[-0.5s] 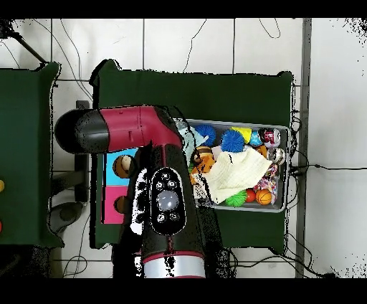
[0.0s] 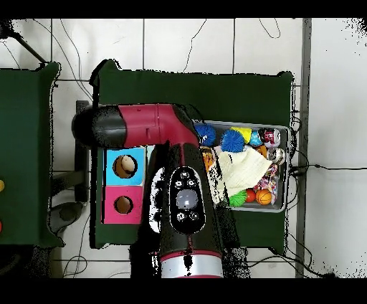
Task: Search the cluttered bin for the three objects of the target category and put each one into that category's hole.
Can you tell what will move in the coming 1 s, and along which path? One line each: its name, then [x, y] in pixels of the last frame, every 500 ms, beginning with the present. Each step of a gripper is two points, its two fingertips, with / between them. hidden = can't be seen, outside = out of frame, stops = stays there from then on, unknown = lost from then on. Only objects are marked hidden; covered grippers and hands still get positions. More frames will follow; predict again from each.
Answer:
gripper: [134, 117]/[134, 117] [154, 116]/[154, 116] [172, 122]/[172, 122]

